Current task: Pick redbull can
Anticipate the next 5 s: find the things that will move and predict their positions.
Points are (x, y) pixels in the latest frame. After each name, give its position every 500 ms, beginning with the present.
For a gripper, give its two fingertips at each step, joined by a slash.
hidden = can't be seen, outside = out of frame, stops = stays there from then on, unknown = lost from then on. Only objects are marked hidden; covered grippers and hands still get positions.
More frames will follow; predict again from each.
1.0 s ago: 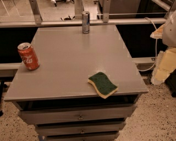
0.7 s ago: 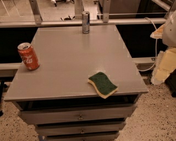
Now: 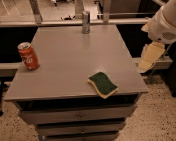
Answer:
robot gripper: (141, 71)/(142, 29) (129, 60)/(134, 23) (117, 50)/(126, 17) (110, 46)/(123, 17) (99, 38)/(115, 17) (90, 31)/(104, 15) (84, 28)/(97, 15) (80, 27)/(92, 15) (77, 26)/(88, 15) (75, 24)/(85, 14) (77, 22)/(82, 17)

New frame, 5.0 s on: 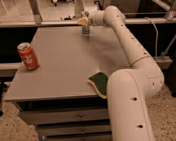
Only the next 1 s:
Red Bull can: (85, 23) (87, 22) (92, 20)
robot gripper: (77, 22)/(82, 17) (81, 21)/(84, 18) (87, 19)/(89, 16)

